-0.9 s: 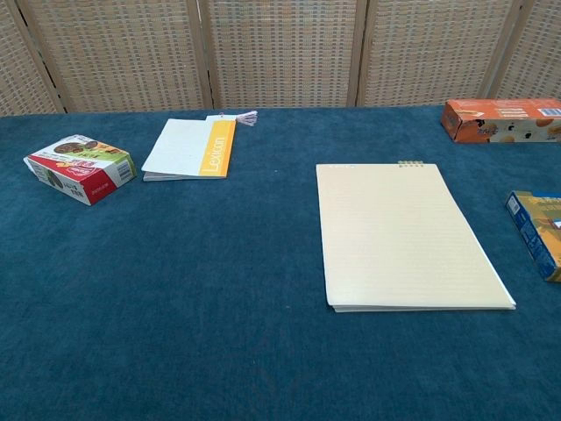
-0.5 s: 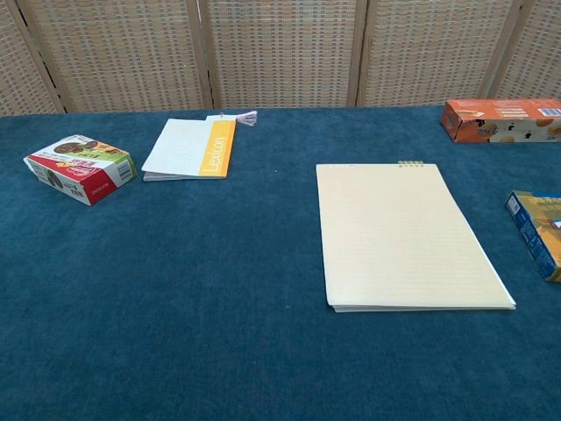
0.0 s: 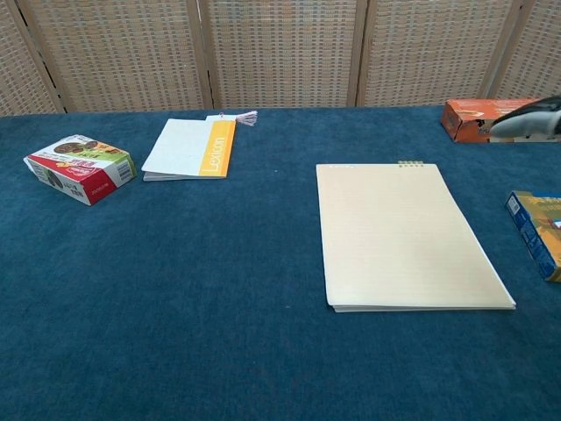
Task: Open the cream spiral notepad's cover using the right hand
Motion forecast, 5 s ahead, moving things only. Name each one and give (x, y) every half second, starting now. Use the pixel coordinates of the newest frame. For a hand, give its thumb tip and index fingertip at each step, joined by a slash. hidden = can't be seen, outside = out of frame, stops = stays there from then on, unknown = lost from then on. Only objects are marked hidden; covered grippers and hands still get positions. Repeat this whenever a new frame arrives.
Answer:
cream spiral notepad: (401, 240) (401, 240) (401, 240) (401, 240) (401, 240) (401, 240) (399, 237) (397, 230) (390, 215) (382, 202) (377, 196)
right robot hand: (559, 237)/(491, 132) (495, 303)/(415, 211) (472, 315)/(396, 241) (462, 308)/(394, 246) (460, 313)/(392, 254) (454, 311)/(389, 255) (450, 303)/(390, 254) (446, 294)/(389, 246) (438, 258)/(387, 209) (423, 224)/(377, 176) (410, 218)/(365, 172)

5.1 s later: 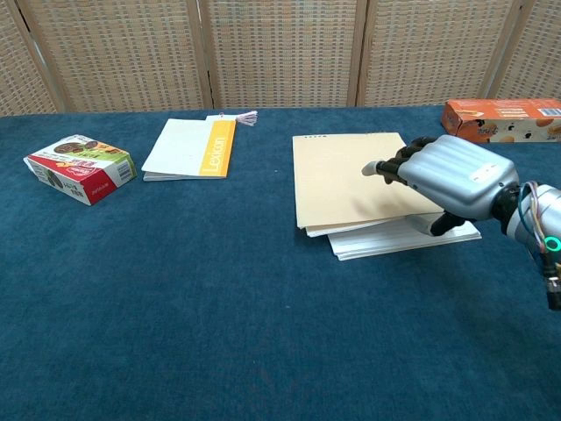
cream spiral notepad: (376, 195) (373, 190) (373, 191) (373, 195) (373, 217) (375, 263) (381, 295) (390, 261) (398, 239) (393, 255) (388, 267)
right robot hand: (408, 218)/(363, 173) (408, 213)/(390, 197) (402, 202)/(399, 198) (407, 207)/(403, 202) (421, 231)/(413, 227) (436, 285)/(427, 286) (455, 293)/(447, 295) (454, 116)/(445, 109) (491, 82)/(484, 67) (497, 79)/(500, 38) (493, 63)/(508, 0)

